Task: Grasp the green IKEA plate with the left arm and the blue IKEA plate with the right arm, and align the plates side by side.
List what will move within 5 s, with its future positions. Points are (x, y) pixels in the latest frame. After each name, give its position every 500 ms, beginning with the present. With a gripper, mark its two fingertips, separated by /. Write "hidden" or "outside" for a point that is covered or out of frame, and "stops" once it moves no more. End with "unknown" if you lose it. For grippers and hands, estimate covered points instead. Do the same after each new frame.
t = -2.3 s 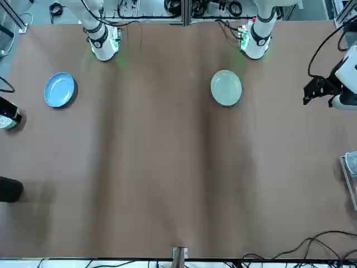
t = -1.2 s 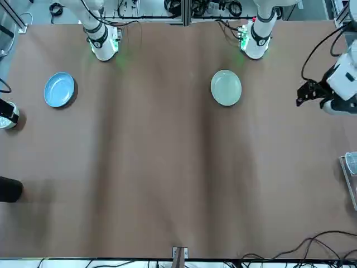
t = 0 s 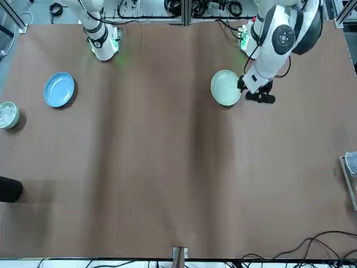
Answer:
blue plate: (59, 89) (59, 89) (59, 89) (59, 89) (59, 89) (59, 89) (64, 93) (70, 98) (80, 105) (93, 110) (103, 114)
green plate: (226, 88) (226, 88) (226, 88) (226, 88) (226, 88) (226, 88) (226, 88) (226, 88) (225, 89) (221, 92) (219, 95)
left gripper: outside outside (28, 97)/(8, 94) (46, 100)/(12, 106) (58, 102)/(29, 108) (70, 105)/(46, 110) (76, 107)/(53, 114) (85, 111)/(61, 119) (97, 116)/(72, 124) (110, 119)/(85, 127) (120, 125)/(95, 132)
right gripper: (241, 90)/(258, 99) (239, 98)/(254, 106) (233, 100)/(246, 109) (222, 93)/(231, 99) (221, 94)/(230, 100) (221, 96)/(229, 101) (219, 99)/(227, 104) (218, 101)/(226, 106) (217, 103)/(225, 109) (214, 107)/(223, 113) (213, 112)/(222, 118)

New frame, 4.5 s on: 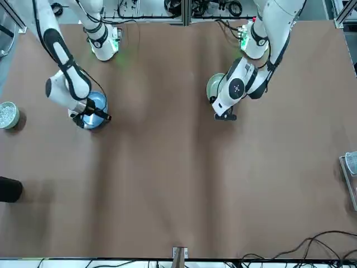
blue plate: (93, 110) (103, 114) (114, 118) (122, 123) (133, 129) (149, 134) (157, 137) (163, 138) (168, 138) (172, 138) (173, 139)
green plate: (221, 92) (219, 95) (218, 100) (217, 104) (216, 109) (214, 112) (212, 117) (212, 122) (212, 127) (212, 130) (213, 132)
left gripper: (110, 119)/(85, 127) (120, 125)/(95, 132) (129, 130)/(103, 137) (137, 137)/(110, 143) (149, 141)/(121, 148) (164, 145)/(136, 150) (174, 149)/(146, 152) (181, 150)/(152, 153) (186, 152)/(158, 154) (190, 154)/(161, 155) (192, 156)/(162, 156)
right gripper: (214, 107)/(223, 113) (213, 112)/(222, 118) (213, 118)/(222, 123) (212, 122)/(222, 128) (210, 127)/(220, 133) (209, 131)/(219, 137) (207, 135)/(217, 141) (206, 141)/(216, 147) (206, 146)/(216, 152) (206, 150)/(216, 155) (205, 153)/(215, 158)

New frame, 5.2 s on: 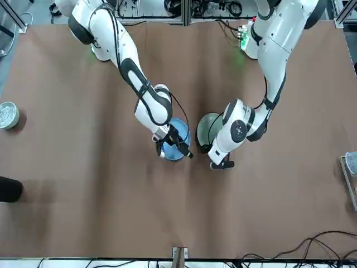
left gripper: (192, 157)/(162, 156) (185, 162)/(154, 157) (170, 163)/(140, 157) (146, 160)/(121, 158) (119, 155)/(101, 161) (89, 141)/(71, 148) (57, 120)/(36, 126) (36, 110)/(13, 110) (27, 112)/(4, 110) (34, 122)/(11, 120) (40, 122)/(17, 120)
right gripper: (205, 154)/(215, 160) (205, 157)/(215, 163) (205, 158)/(215, 164) (204, 158)/(214, 164) (203, 158)/(214, 164) (203, 156)/(213, 162) (203, 153)/(213, 160) (203, 149)/(212, 156) (202, 146)/(211, 154) stops

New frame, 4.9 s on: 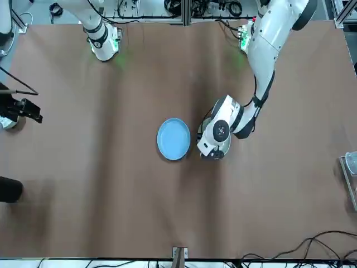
green plate: (214, 138) (213, 140) (212, 140) (211, 140) (211, 141) (210, 141) (209, 141) stops
right gripper: (201, 146)/(210, 154) (199, 148)/(209, 156) (199, 150)/(209, 157) (198, 151)/(209, 158) (198, 151)/(208, 159) (198, 152)/(208, 160) (197, 153)/(208, 160) (197, 153)/(207, 161) (196, 152)/(206, 160) stops

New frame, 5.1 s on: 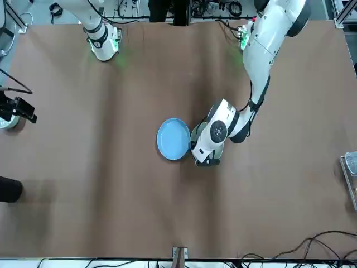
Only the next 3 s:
right gripper: (194, 153)/(204, 161) (194, 154)/(204, 161) (211, 150)/(226, 159) (230, 143)/(251, 153) (262, 125)/(285, 131) (295, 107)/(319, 109) (314, 96)/(340, 96)

